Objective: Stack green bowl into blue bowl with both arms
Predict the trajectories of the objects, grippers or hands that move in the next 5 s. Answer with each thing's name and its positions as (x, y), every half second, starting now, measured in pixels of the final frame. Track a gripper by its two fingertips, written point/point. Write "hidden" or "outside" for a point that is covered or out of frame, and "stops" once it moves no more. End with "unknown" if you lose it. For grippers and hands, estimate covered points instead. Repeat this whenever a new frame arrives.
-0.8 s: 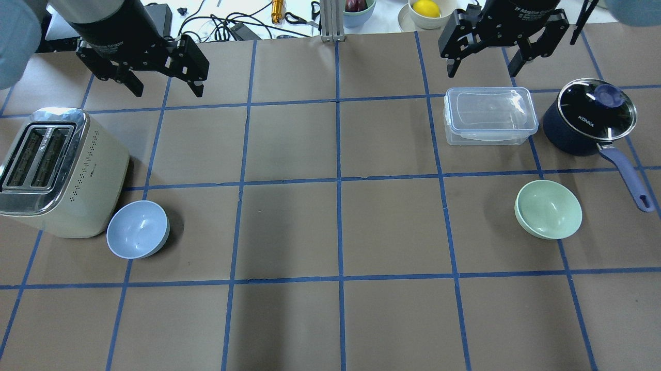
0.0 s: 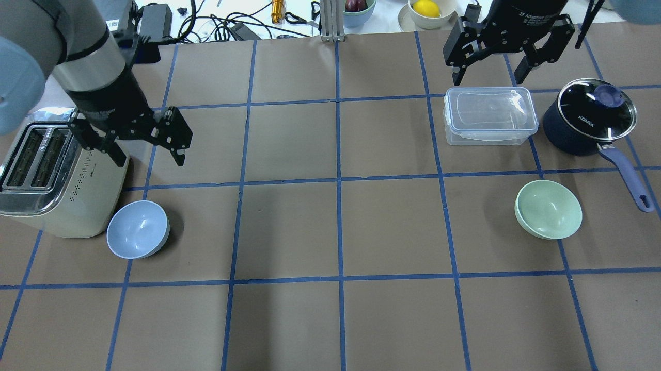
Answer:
blue bowl: (138, 229) (138, 229) (138, 229) (138, 229) (144, 216) (220, 178) (302, 157) (326, 163) stops
green bowl: (548, 209) (548, 209) (548, 209) (548, 209) (548, 209) (548, 209) (548, 209) (548, 209) (550, 208) (535, 175) (453, 161)
robot's left gripper: (128, 160)/(182, 159) (141, 217)/(185, 213) (142, 224)/(182, 223) (150, 226)/(179, 227) (173, 218)/(175, 218) (248, 173)/(250, 173) (328, 153)/(330, 153) (347, 160)/(349, 160) (323, 137)/(343, 138) (234, 102)/(279, 102) (172, 120)/(223, 122)
robot's right gripper: (457, 81)/(514, 80) (458, 82)/(514, 81) (457, 82)/(514, 81) (458, 83)/(515, 82) (500, 101)/(556, 98) (566, 142)/(613, 137) (571, 198)/(611, 193) (560, 213)/(590, 209) (573, 210)/(576, 209) (559, 176)/(561, 175) (470, 150)/(472, 150)

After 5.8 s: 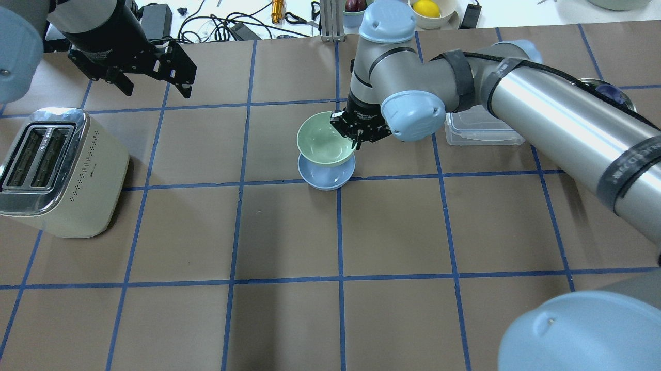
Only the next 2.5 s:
green bowl: (326, 139) (322, 155) (325, 160) stops
robot's right gripper: (357, 145)/(359, 145) (351, 161)/(353, 161) (350, 153)/(365, 155) (386, 105)/(430, 111) (443, 78)/(498, 78) (451, 92)/(506, 88)

